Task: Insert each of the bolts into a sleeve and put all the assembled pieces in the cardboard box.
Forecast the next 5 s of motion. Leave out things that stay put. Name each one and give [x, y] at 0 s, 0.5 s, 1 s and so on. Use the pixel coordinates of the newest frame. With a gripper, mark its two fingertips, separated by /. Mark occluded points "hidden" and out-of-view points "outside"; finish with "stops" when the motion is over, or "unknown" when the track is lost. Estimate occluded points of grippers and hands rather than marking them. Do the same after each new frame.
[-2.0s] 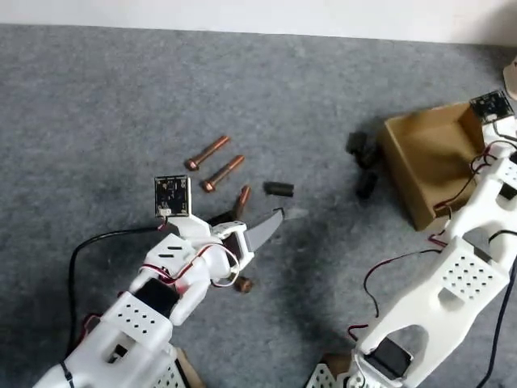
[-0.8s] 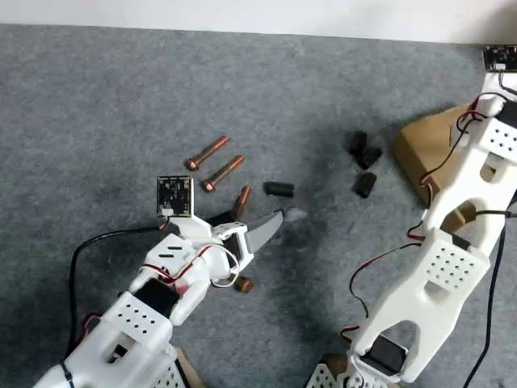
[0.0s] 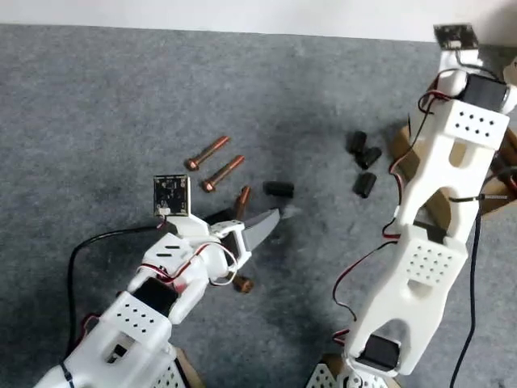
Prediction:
left gripper: [232, 210]/[279, 209] [232, 210]/[279, 209] [232, 210]/[280, 209] [230, 209]/[278, 207] [210, 196]/[254, 194] [164, 169]/[181, 166] [133, 149]/[139, 152] [109, 145]/[116, 149] [95, 143]/[102, 146] [109, 145]/[115, 148] [133, 151]/[139, 154]
right gripper: [455, 124]/[480, 127] [412, 139]/[432, 132] [365, 166]/[377, 145] [308, 195]/[311, 167] [287, 200]/[287, 173] [282, 203]/[281, 176] [281, 203]/[279, 176] [278, 199]/[278, 180] [275, 194]/[278, 180] [280, 191]/[286, 179] [289, 190]/[298, 180]

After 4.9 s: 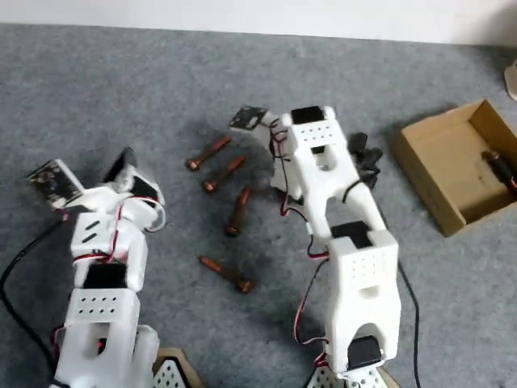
copper bolt: [224, 174] [224, 174] [224, 174] [224, 174] [224, 174] [224, 174] [224, 174] [224, 174] [224, 174] [224, 174] [203, 164]
left gripper: [128, 148]/[133, 151] [153, 164]/[160, 167] [177, 170]/[184, 173] [193, 176]/[200, 178] [196, 180]/[204, 183] [192, 165]/[206, 181] [191, 160]/[210, 188] [190, 155]/[214, 194] [192, 154]/[217, 196] [196, 157]/[219, 197] [187, 162]/[203, 178]
right gripper: [287, 190]/[296, 179] [296, 192]/[309, 185] [302, 209]/[315, 204] [305, 218]/[319, 215] stops

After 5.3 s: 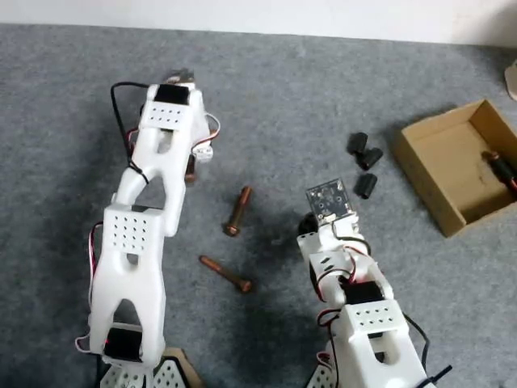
copper bolt: [190, 158] [170, 164] [160, 168] [184, 182] [159, 189] [149, 210] stops
left gripper: [182, 166]/[194, 166] [169, 173]/[179, 168] [165, 178]/[173, 169] [190, 193]/[198, 184] [163, 201]/[171, 191] [151, 218]/[183, 193] [145, 215]/[231, 160] [131, 206]/[216, 180] [119, 198]/[199, 206] [114, 189]/[155, 247] [118, 189]/[137, 259]

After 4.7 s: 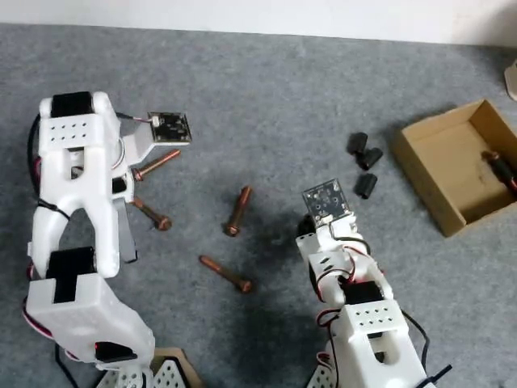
black sleeve: [312, 223] [307, 225] [307, 229] [307, 230] stops
copper bolt: [149, 212] [149, 212] [149, 211] [149, 211] [154, 207] [163, 213] [168, 219] [170, 220] [171, 220] hidden hidden
left gripper: [112, 185]/[132, 260] [121, 192]/[141, 258] [133, 195]/[148, 242] [138, 196]/[151, 235] [144, 199]/[151, 221] [154, 209]/[157, 221] [162, 215]/[165, 226] [170, 214]/[172, 226] [178, 214]/[180, 226] [171, 207]/[176, 217] [167, 201]/[175, 207]
right gripper: [305, 221]/[318, 216] [299, 222]/[313, 217] [299, 226]/[313, 221] [299, 228]/[313, 223] stops

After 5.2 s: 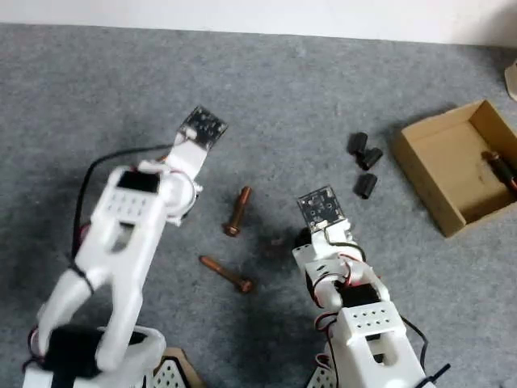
black sleeve: [308, 235] [305, 237] [302, 239] [291, 244] [279, 229] [276, 210] [277, 205] [277, 207] [277, 208] [277, 210] [276, 214]
copper bolt: hidden hidden hidden [185, 177] [183, 175] [181, 173] [201, 164] [229, 155] [246, 164] [260, 179] [267, 182]
left gripper: [168, 200]/[177, 205] [179, 195]/[188, 200] [190, 191]/[200, 195] [185, 175]/[195, 178] [178, 165]/[189, 165] [174, 162]/[186, 161] [194, 149]/[206, 148] [218, 138]/[232, 135] [235, 147]/[249, 143] [249, 162]/[264, 159] [257, 166]/[272, 162]
right gripper: [301, 234]/[314, 230] [297, 236]/[311, 231] [294, 238]/[308, 233] [282, 243]/[296, 237] [269, 227]/[284, 221] [265, 206]/[282, 199] [266, 201]/[284, 193] [265, 203]/[283, 195] [265, 204]/[283, 196] stops

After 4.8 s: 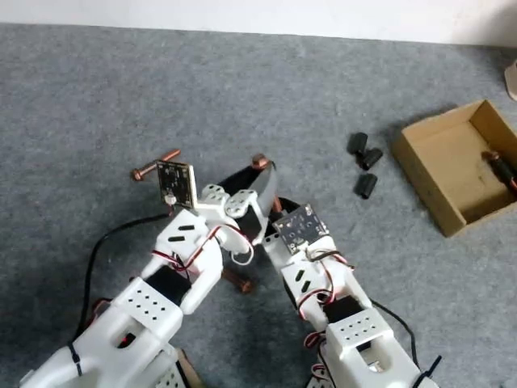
copper bolt: [268, 183] [265, 180] [262, 177] [257, 174] [256, 174] [257, 175] [260, 178] [266, 192] [269, 201] [271, 205] [279, 213]
left gripper: [258, 167]/[273, 164] [255, 163]/[271, 160] [251, 160]/[266, 157] [247, 158]/[261, 154] [246, 158]/[260, 154] [247, 158]/[261, 155] [249, 163]/[264, 159] [255, 177]/[270, 174] [259, 187]/[273, 184] [260, 191]/[275, 188] [253, 192]/[303, 204]

